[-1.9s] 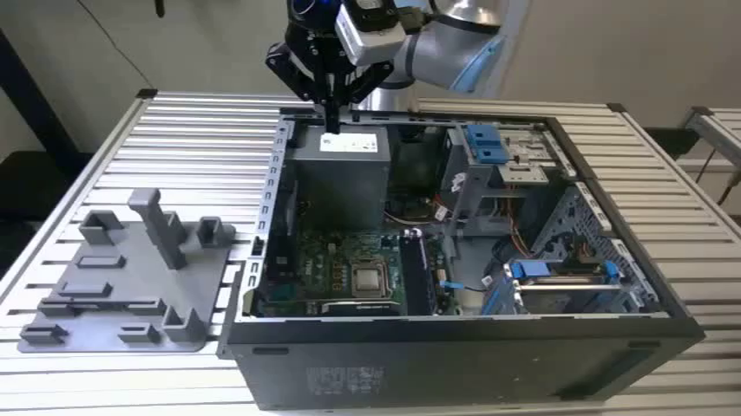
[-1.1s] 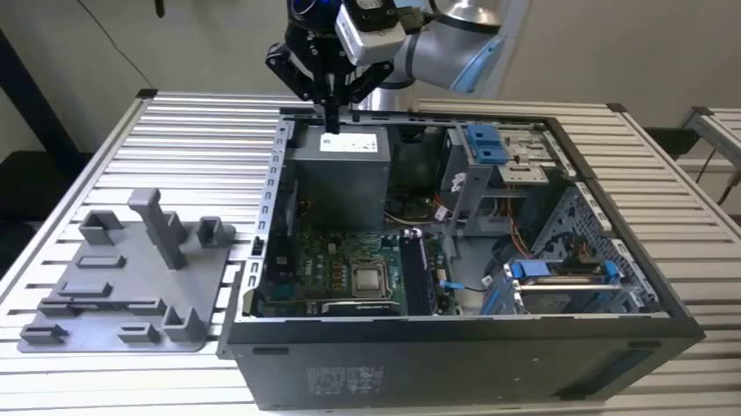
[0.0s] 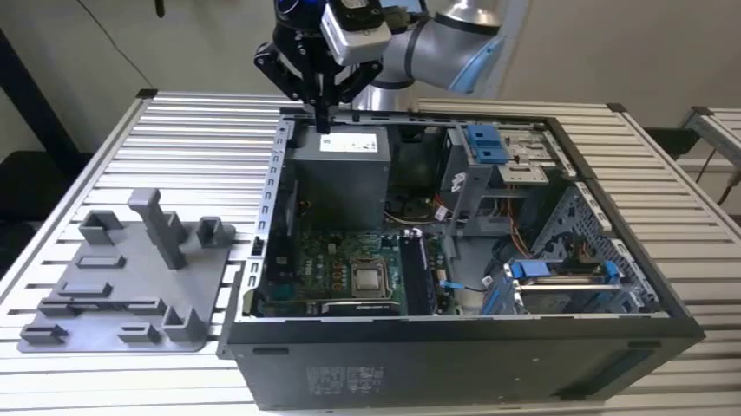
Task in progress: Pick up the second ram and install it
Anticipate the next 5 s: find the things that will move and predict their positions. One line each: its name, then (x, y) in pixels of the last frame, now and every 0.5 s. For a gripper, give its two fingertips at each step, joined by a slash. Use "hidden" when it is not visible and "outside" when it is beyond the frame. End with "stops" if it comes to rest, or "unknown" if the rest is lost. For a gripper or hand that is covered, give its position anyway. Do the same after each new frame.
gripper: (323, 128)/(322, 128) (316, 129)/(316, 129) (312, 129)/(312, 129) (303, 129)/(303, 129) (291, 129)/(291, 129) (282, 129)/(281, 129) (271, 129)/(270, 129) (259, 130)/(259, 130) (246, 130)/(246, 130) (233, 131)/(232, 131) (218, 133)/(217, 133)

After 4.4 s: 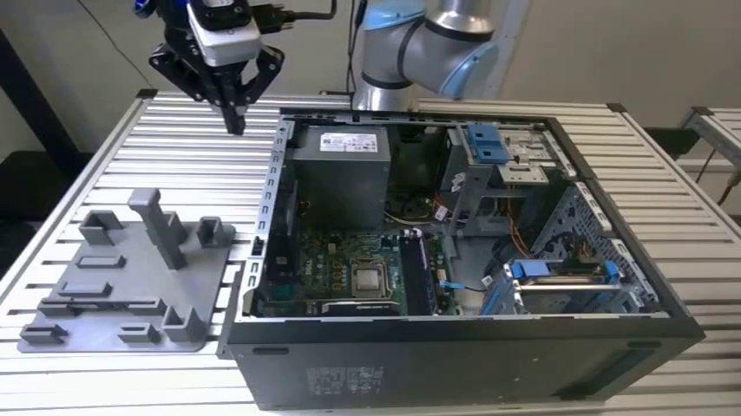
gripper: (235, 131)/(235, 131) (221, 132)/(220, 132) (206, 134)/(205, 134) (189, 136)/(188, 136) (172, 138)/(171, 138) (155, 140)/(155, 140) (137, 143)/(137, 143) (119, 145)/(118, 145) (99, 147)/(98, 147) (87, 148)/(87, 148) (79, 149)/(78, 149)

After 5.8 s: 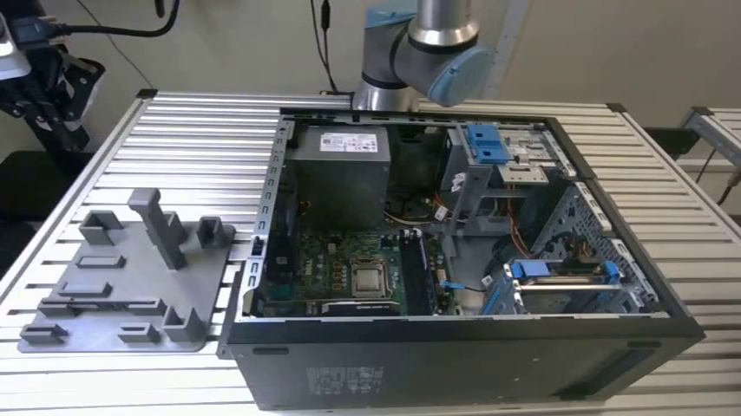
gripper: (76, 150)/(75, 150) (65, 156)/(65, 156) (58, 168)/(57, 168) (47, 185)/(47, 185) (37, 202)/(36, 202) (33, 208)/(32, 208) stops

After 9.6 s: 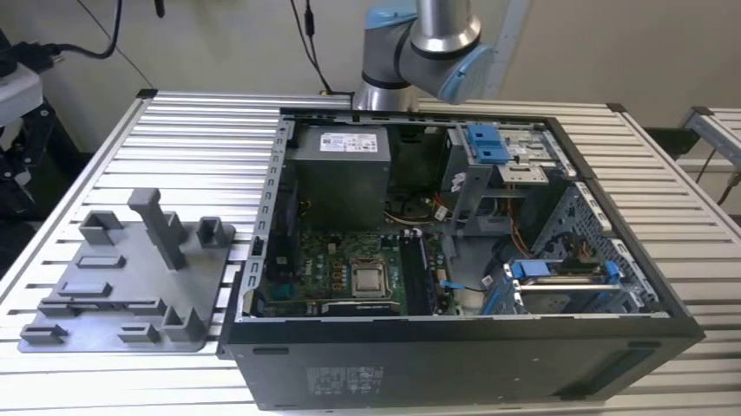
gripper: (25, 210)/(24, 210) (24, 211)/(23, 211) (23, 211)/(22, 212) (23, 212)/(22, 213) (22, 214)/(22, 214) (22, 215)/(22, 216) (23, 218)/(22, 218) (29, 219)/(29, 219) (35, 215)/(34, 215) (39, 208)/(39, 208) (38, 208)/(37, 209)

